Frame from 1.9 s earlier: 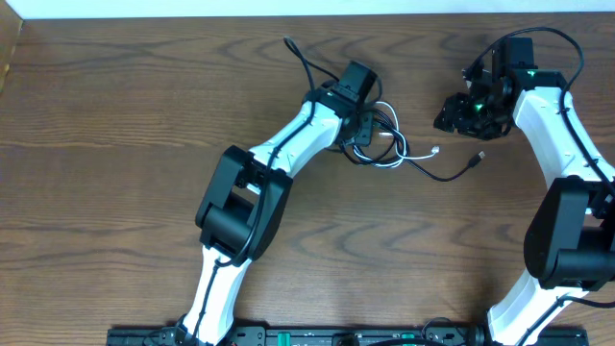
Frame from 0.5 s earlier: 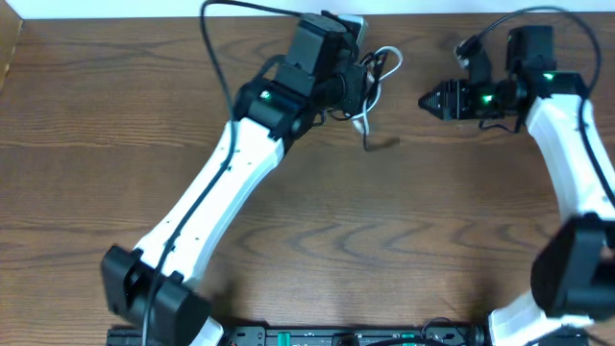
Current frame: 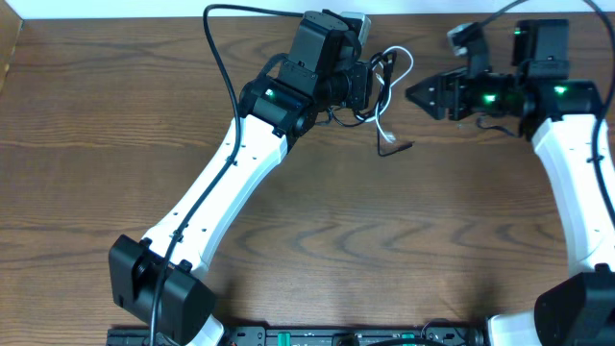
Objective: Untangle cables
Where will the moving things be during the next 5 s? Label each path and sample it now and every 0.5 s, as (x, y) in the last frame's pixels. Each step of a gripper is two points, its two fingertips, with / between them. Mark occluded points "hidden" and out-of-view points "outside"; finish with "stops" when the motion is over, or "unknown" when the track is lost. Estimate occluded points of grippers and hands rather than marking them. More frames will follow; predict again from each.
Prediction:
black cable: (371, 98) (384, 111) (389, 109) (393, 106) (394, 101) (391, 94) (375, 81) (363, 48) (325, 50) (340, 86) (369, 104)
white cable: (386, 90) (398, 106) (400, 102) (401, 99) (401, 90) (397, 80) (381, 69) (369, 42) (331, 38) (350, 65) (378, 83)
robot's left gripper: (371, 74)/(373, 74) (388, 84)/(389, 84) (386, 84)/(388, 84) (375, 78)/(377, 78) (363, 71)/(365, 71) (363, 71)/(365, 71) (351, 63)/(353, 62) (340, 12)/(341, 11) outside (355, 39)/(356, 38) (380, 55)/(381, 55)
robot's right gripper: (405, 92)/(424, 86) (396, 88)/(416, 84) (404, 90)/(405, 90) (429, 103)/(429, 103) (448, 129)/(448, 129) (449, 116)/(449, 116) (417, 116)/(417, 116) (407, 125)/(407, 125) (403, 123)/(412, 125) (401, 54)/(418, 49) (382, 62)/(396, 60)

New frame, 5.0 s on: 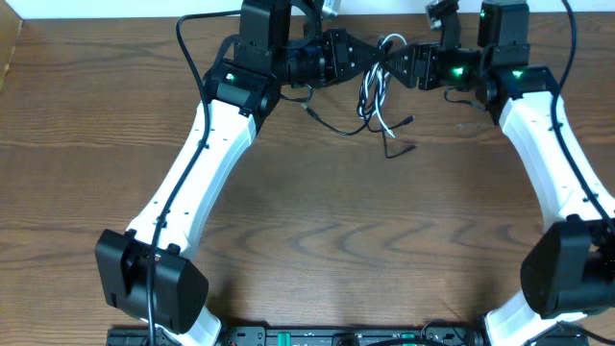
black cable: (369, 104) (366, 100) (378, 93) (384, 107) (389, 151) (391, 164) stops
white cable: (378, 83) (378, 80) (385, 77) (389, 97) (388, 147) (387, 161) (387, 161) (387, 161) (386, 163) (384, 165) (382, 160)
robot's left gripper: (380, 55)/(381, 55) (379, 59)/(380, 59) (359, 35)/(360, 35) (356, 18)/(357, 18) (325, 4)/(326, 4) (328, 56)/(330, 56) (350, 108)/(352, 108) (353, 138)/(360, 138) (357, 146)/(366, 147) (364, 153)/(367, 153) (359, 127)/(361, 127)
robot's right gripper: (382, 62)/(396, 60) (389, 74)/(389, 74) (414, 128)/(414, 128) (418, 151)/(418, 151) (439, 177)/(439, 177) (422, 156)/(456, 164) (435, 115)/(464, 122) (434, 116)/(464, 122) (434, 116)/(464, 123) (434, 117)/(464, 124) (410, 112)/(437, 112)

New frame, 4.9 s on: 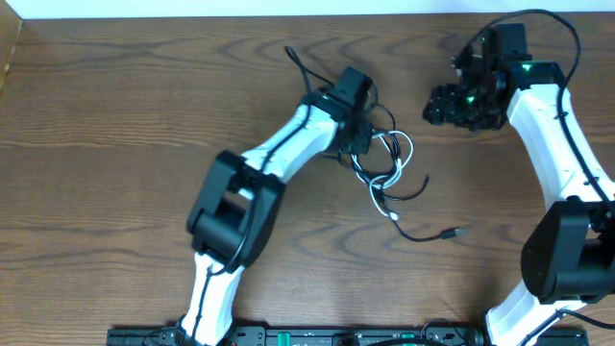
black cable: (388, 173) (384, 139) (379, 144) (374, 142) (369, 140) (371, 139) (373, 121) (368, 113) (364, 114) (332, 158) (322, 172)
white cable: (382, 167) (381, 131) (376, 137) (371, 134) (367, 130) (368, 135) (372, 119) (374, 116) (377, 119) (345, 147) (335, 155)
robot's left gripper: (359, 141)/(361, 142) (371, 109)/(373, 110) (366, 115)/(368, 115) (361, 110)/(362, 110) (361, 114)/(363, 114) (376, 120)/(377, 120) (359, 97)/(360, 97) (297, 73)/(298, 73) (291, 93)/(292, 92) (327, 120)/(338, 119) (322, 122)/(341, 123)
robot's right gripper: (421, 113)/(449, 115) (385, 111)/(406, 104) (385, 112)/(403, 104) (383, 108)/(383, 108) (383, 106)/(384, 106) (376, 102)/(380, 99) (406, 102)/(406, 102) (462, 114)/(462, 114) (477, 131)/(477, 131) (455, 135)/(480, 141) (442, 131)/(470, 135)

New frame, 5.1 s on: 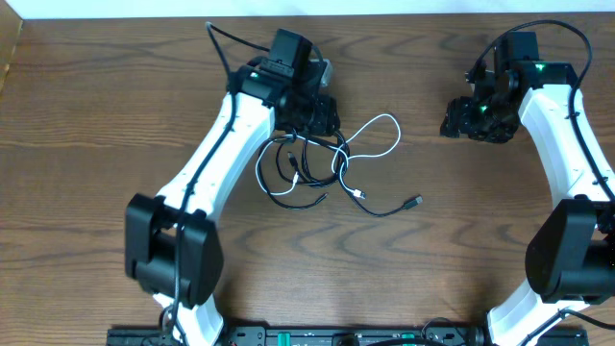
black cable: (321, 173) (321, 173) (321, 173) (323, 173) (340, 136) (330, 131) (332, 135) (331, 136) (332, 148) stops
white cable: (334, 155) (334, 155) (334, 155) (337, 156) (349, 116) (342, 118) (334, 119) (327, 119) (327, 128) (332, 127) (332, 127)
robot's left gripper: (322, 125)/(341, 127) (330, 157)/(346, 159) (329, 161)/(340, 163) (340, 161)/(342, 161) (349, 101)/(351, 101) (341, 105)/(342, 106) (343, 97)/(344, 97) (344, 77)/(346, 77) (304, 26)/(306, 26) (252, 18)/(255, 18) (315, 99)/(331, 99)
robot's right gripper: (442, 130)/(470, 134) (442, 130)/(470, 134) (441, 130)/(471, 134) (427, 124)/(454, 125) (372, 111)/(392, 106) (364, 107)/(380, 102) (346, 99)/(362, 98) (351, 109)/(367, 112) (361, 126)/(376, 131) (374, 127)/(387, 131) (406, 114)/(423, 121)

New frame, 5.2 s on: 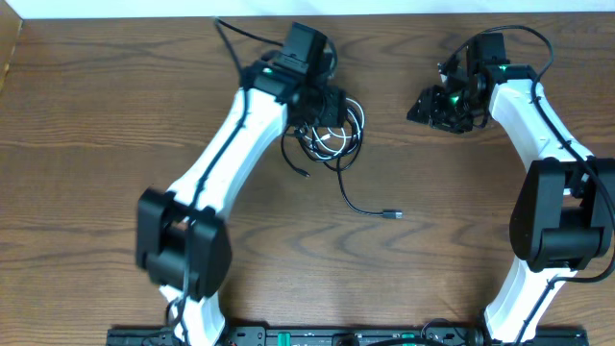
white cable: (332, 127) (332, 129) (335, 129) (338, 125) (327, 128) (329, 141) (328, 145) stops
robot's left gripper: (324, 116)/(349, 117) (338, 131)/(361, 133) (342, 130)/(343, 131) (347, 64)/(349, 64) (345, 55)/(347, 56) (338, 115)/(340, 115) (330, 127)/(354, 130) (335, 130)/(354, 139) (333, 124)/(350, 133) (337, 126)/(344, 130) (343, 121)/(344, 122)
robot's right gripper: (409, 115)/(428, 122) (409, 116)/(430, 123) (402, 118)/(426, 125) (396, 112)/(419, 117) (393, 111)/(416, 116) (395, 111)/(417, 116) (395, 112)/(418, 117) stops

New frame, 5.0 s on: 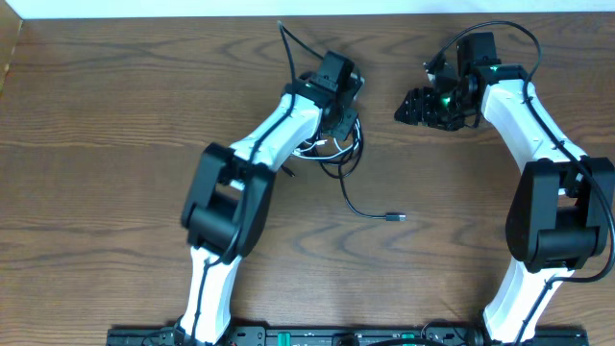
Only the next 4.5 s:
black cable: (334, 157) (341, 128) (348, 100) (352, 90) (355, 93) (353, 97) (349, 102) (348, 106) (356, 105) (364, 104)
white cable: (327, 146) (331, 127) (335, 108) (340, 99) (346, 98) (349, 99) (350, 99) (350, 96) (342, 79) (335, 61)
robot's left gripper: (343, 121)/(344, 122) (353, 63)/(355, 64) (350, 35)/(352, 36) (362, 12)/(364, 13) (359, 20)/(361, 21) (358, 26)/(360, 27) (361, 28)/(363, 29) (361, 27)/(363, 28) (315, 3)/(317, 3) outside
robot's right gripper: (397, 116)/(421, 120) (397, 114)/(420, 118) (395, 106)/(415, 110) (380, 80)/(404, 78) (389, 68)/(410, 63) (387, 65)/(406, 47) (370, 79)/(379, 68) (368, 78)/(369, 76) (409, 84)/(409, 84) (422, 114)/(422, 114)

